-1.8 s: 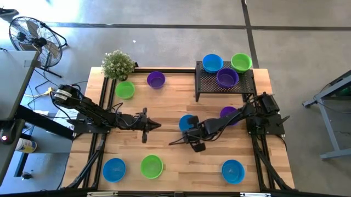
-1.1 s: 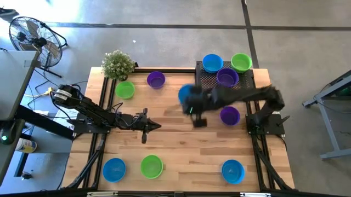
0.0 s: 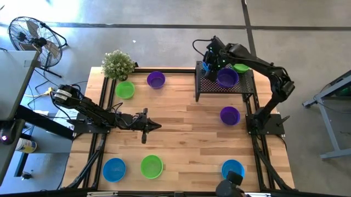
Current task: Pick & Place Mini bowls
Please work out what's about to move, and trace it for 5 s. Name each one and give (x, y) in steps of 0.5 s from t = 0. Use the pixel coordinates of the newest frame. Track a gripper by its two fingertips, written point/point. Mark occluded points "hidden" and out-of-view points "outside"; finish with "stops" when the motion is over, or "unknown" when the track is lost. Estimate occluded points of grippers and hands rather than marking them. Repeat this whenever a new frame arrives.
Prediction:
robot's left gripper: (161, 126)/(161, 126) (161, 126)/(161, 126) (161, 126)/(161, 126) (161, 126)/(161, 126) (161, 127)/(161, 127) (161, 126)/(161, 126) (162, 115)/(162, 115) (150, 104)/(150, 105) (137, 96)/(137, 96) (131, 92)/(134, 95) (131, 94)/(133, 96)
robot's right gripper: (209, 69)/(209, 69) (207, 69)/(209, 67) (208, 66)/(210, 64) (207, 67)/(207, 67) (197, 80)/(197, 80) (202, 101)/(202, 101) (203, 113)/(203, 113) (205, 120)/(205, 120) stops

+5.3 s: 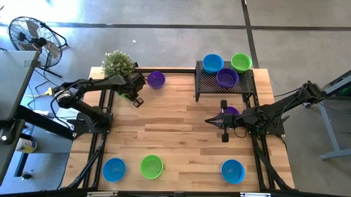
green mini bowl: (127, 90) (156, 109) (178, 120) (184, 122) (184, 122) (183, 123) (183, 123) (184, 122) (186, 120) (200, 106) (239, 65)
robot's left gripper: (134, 97)/(134, 97) (160, 119)/(160, 119) (180, 129)/(180, 129) (184, 130)/(184, 132) (184, 132)/(184, 132) (171, 130)/(171, 130) (165, 129)/(165, 129) (165, 129)/(165, 129) (165, 126)/(165, 126) stops
robot's right gripper: (205, 122)/(205, 122) (205, 120)/(205, 120) (205, 119)/(205, 119) (205, 120)/(205, 119) (203, 122)/(203, 121) (200, 121)/(200, 120) (189, 131)/(189, 125) (183, 134)/(183, 129) (184, 134)/(184, 133) (194, 117)/(194, 117) (231, 69)/(231, 69)

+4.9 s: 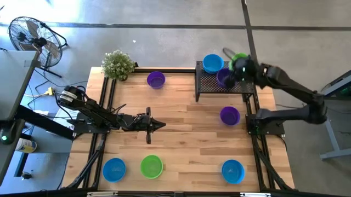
robot's right gripper: (229, 71)/(229, 71) (236, 65)/(236, 65) (234, 65)/(235, 65) (233, 65)/(237, 63) (236, 64)/(236, 64) (235, 65)/(236, 65) (234, 66)/(237, 64) (225, 67)/(226, 67) (219, 90)/(219, 90) (212, 114)/(212, 114) (216, 119)/(219, 116)

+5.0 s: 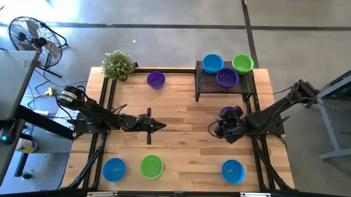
purple mini bowl: (230, 115) (230, 115) (226, 102) (223, 88) (221, 78) (225, 77) (228, 77) stops
robot's left gripper: (166, 126)/(166, 126) (166, 126)/(166, 126) (166, 126)/(166, 126) (166, 126)/(166, 126) (166, 126)/(166, 126) (166, 126)/(166, 126) (166, 126)/(166, 126) (166, 128)/(166, 128) (162, 132)/(162, 132) (139, 143)/(139, 143) (127, 150)/(127, 150)
robot's right gripper: (216, 119)/(219, 116) (219, 118)/(223, 116) (218, 119)/(219, 118) (204, 121)/(204, 121) (217, 81)/(217, 81) (223, 78)/(223, 78) (221, 80)/(222, 79) (218, 85)/(219, 84) (210, 108)/(210, 108) (208, 119)/(208, 119) (208, 120)/(208, 120)

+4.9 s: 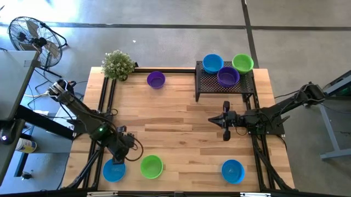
blue mini bowl: (114, 170) (114, 170) (117, 171) (130, 151) (163, 126) (179, 119) (184, 121) stops
robot's left gripper: (128, 149)/(128, 149) (121, 152)/(120, 158) (121, 158)/(120, 163) (127, 141)/(127, 141) (165, 110)/(165, 110) (180, 112)/(180, 112) (181, 113)/(181, 114) (185, 113)/(185, 114) (175, 108)/(175, 108) (160, 101)/(160, 101) (160, 102)/(160, 102)
robot's right gripper: (208, 120)/(208, 120) (208, 122)/(208, 122) (208, 123)/(208, 123) (207, 116)/(207, 116) (207, 108)/(207, 108) (206, 108)/(206, 108) (205, 108)/(205, 108) (205, 108)/(205, 108) (205, 106)/(205, 106) (193, 113)/(194, 109) (190, 132)/(189, 125)

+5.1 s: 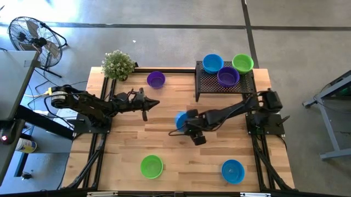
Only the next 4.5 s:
blue mini bowl: (185, 121) (172, 112) (169, 111) (171, 109) (173, 108) (175, 106) (194, 81) (212, 55) (213, 59) (213, 62)
robot's right gripper: (190, 132)/(189, 126) (189, 128)/(188, 125) (178, 121)/(178, 115) (177, 117)/(175, 112) (177, 116)/(176, 114) (177, 116)/(177, 116) (186, 98)/(186, 98) (206, 64)/(206, 64) (207, 65)/(208, 65) (209, 67)/(210, 66)

